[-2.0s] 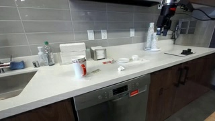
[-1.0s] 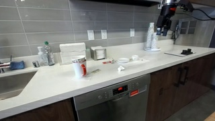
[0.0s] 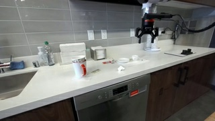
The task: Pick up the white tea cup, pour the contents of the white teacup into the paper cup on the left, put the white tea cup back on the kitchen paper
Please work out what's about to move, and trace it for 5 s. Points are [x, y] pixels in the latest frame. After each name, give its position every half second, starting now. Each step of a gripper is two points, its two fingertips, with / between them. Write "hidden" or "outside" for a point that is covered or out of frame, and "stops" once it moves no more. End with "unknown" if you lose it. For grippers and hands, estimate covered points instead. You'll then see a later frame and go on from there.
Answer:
small white teacup: [135, 58] [135, 58] [135, 58] [135, 58] [135, 58] [135, 58] [135, 58] [135, 58] [133, 58] [130, 53] [124, 45]
gripper: [152, 43]/[141, 44] [143, 45]/[132, 46] [143, 45]/[132, 46] [141, 48]/[130, 49] [138, 56]/[128, 57] [137, 59]/[128, 58] [139, 59]/[130, 58] [137, 60]/[132, 60] [135, 60]/[134, 60] [134, 57]/[133, 57] [128, 48]/[127, 48]

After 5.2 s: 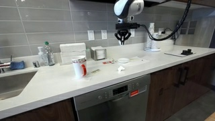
small white teacup: [121, 42] [108, 38] [99, 38] [94, 37] [75, 34] [66, 36] [68, 44] [71, 48] [70, 47] [68, 43] [66, 38]
gripper: [123, 44]/[122, 44] [110, 40]/[109, 40] [103, 39]/[102, 40] [101, 39]/[100, 39] [79, 37]/[77, 37] [72, 39]/[70, 39] [73, 47]/[71, 46] [74, 53]/[73, 52] [74, 53]/[73, 51] [71, 49]/[70, 47] [68, 44]/[67, 43]

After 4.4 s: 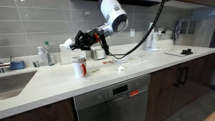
small white teacup: [69, 44] [66, 39] [64, 34] [63, 29] [63, 28] [64, 27] [64, 21] [64, 18] [64, 19] [63, 22] [65, 20]
gripper: [71, 50]/[70, 48] [69, 45]/[68, 43] [65, 39]/[64, 37] [62, 35]/[62, 34] [62, 34]/[62, 32] [62, 35]/[62, 33] [63, 24]/[63, 23] [61, 23]/[62, 21] [60, 24]/[61, 22] [61, 29]/[61, 27] [66, 24]/[66, 22]

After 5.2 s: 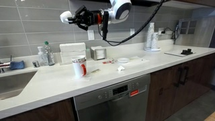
small white teacup: [66, 17] [81, 26] [91, 30] [100, 34] [111, 40] [125, 52] [134, 56] [135, 58] [135, 60] stops
gripper: [69, 23]/[68, 21] [86, 31]/[85, 29] [104, 37]/[104, 36] [110, 38]/[109, 37] [115, 42]/[114, 42] [129, 56]/[128, 56] [138, 58]/[137, 58] [137, 60]/[136, 60] [137, 62]/[134, 61] [141, 55]/[133, 54] [146, 48]/[136, 48]

